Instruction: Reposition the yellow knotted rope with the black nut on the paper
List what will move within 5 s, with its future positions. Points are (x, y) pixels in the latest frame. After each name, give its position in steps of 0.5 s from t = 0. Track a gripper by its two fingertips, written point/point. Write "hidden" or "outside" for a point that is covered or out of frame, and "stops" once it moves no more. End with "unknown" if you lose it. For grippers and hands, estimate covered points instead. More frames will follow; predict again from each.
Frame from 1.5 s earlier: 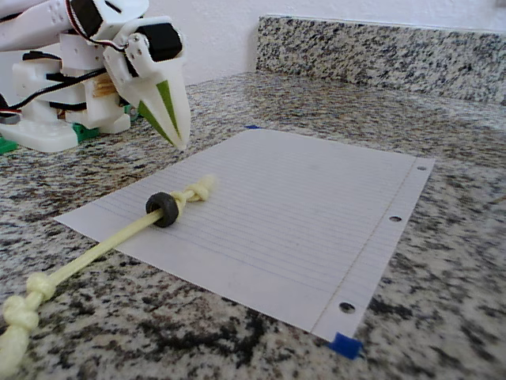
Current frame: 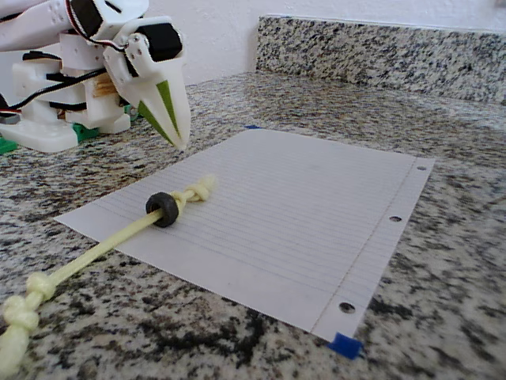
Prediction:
yellow knotted rope: (96, 255) (96, 255) (96, 255) (96, 255) (96, 255) (96, 255) (96, 255) (96, 255) (96, 255) (103, 259) (123, 227)
black nut: (162, 210) (162, 210) (162, 210) (162, 210) (162, 210) (162, 210) (162, 210) (162, 210) (162, 210) (171, 213) (178, 200)
white and green gripper: (180, 150)/(185, 149) (185, 131)/(190, 129) (190, 111)/(195, 110) (195, 92)/(200, 90) (180, 108)/(190, 107) (173, 140)/(189, 139) (173, 175)/(194, 176) (176, 184)/(202, 187) (178, 194)/(210, 199) (179, 198)/(203, 202) (179, 199)/(196, 203)

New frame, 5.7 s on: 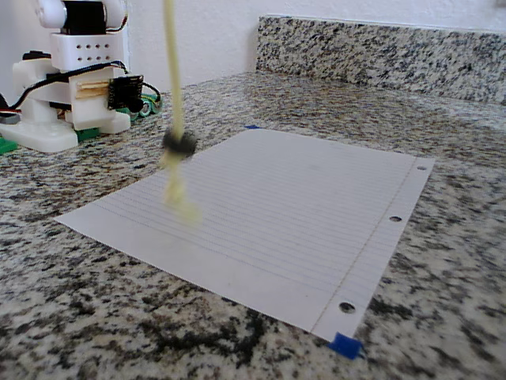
yellow knotted rope: (176, 103) (139, 116) (162, 136) (200, 158) (238, 179) (246, 184) (246, 184) (246, 184) (246, 184) (248, 184) (226, 169)
black nut: (179, 143) (142, 160) (157, 171) (185, 180) (213, 189) (219, 191) (219, 191) (219, 191) (219, 191) (227, 192) (211, 187)
white and green gripper: outside outside outside outside (244, 107)/(283, 71) (224, 123)/(272, 96) (200, 144)/(259, 126) (201, 177)/(259, 164) (202, 210)/(260, 202) (204, 212)/(240, 208) (206, 214)/(228, 212)

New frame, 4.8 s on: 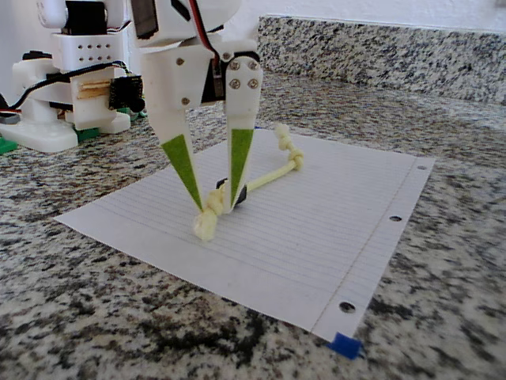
yellow knotted rope: (250, 184) (190, 146) (130, 107) (159, 120) (204, 142) (215, 148) (210, 158) (204, 167) (201, 173) stops
black nut: (232, 192) (181, 178) (130, 163) (155, 179) (188, 192) (192, 188) (194, 186) (196, 185) stops
white and green gripper: (206, 214)/(228, 212) outside outside (236, 9)/(221, 23) (253, 33)/(238, 45) (275, 65)/(259, 78) (272, 76)/(254, 92) (268, 87)/(249, 106) (249, 103)/(233, 123) (204, 127)/(201, 142) (160, 152)/(169, 162)

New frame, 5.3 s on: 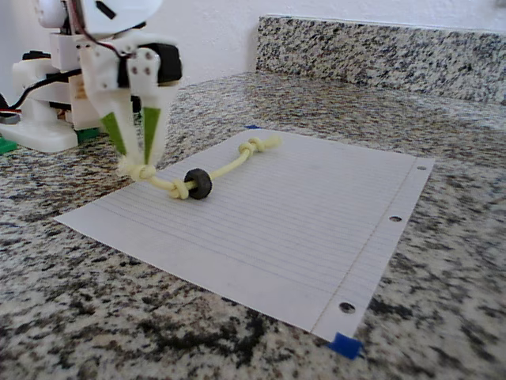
white and green gripper: (133, 166)/(149, 173) (151, 165)/(165, 169) (168, 163)/(180, 164) (183, 162)/(193, 160) (184, 161)/(193, 158) (185, 160)/(194, 157) (157, 166)/(168, 167) (139, 165)/(152, 168) (166, 144)/(177, 144) (187, 129)/(196, 127) (183, 138)/(190, 136)

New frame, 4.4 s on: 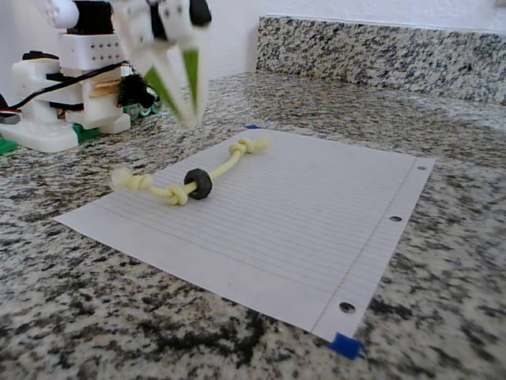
white and green gripper: (188, 127)/(197, 125) (184, 136)/(191, 134) (179, 145)/(185, 142) (175, 154)/(179, 151) stops

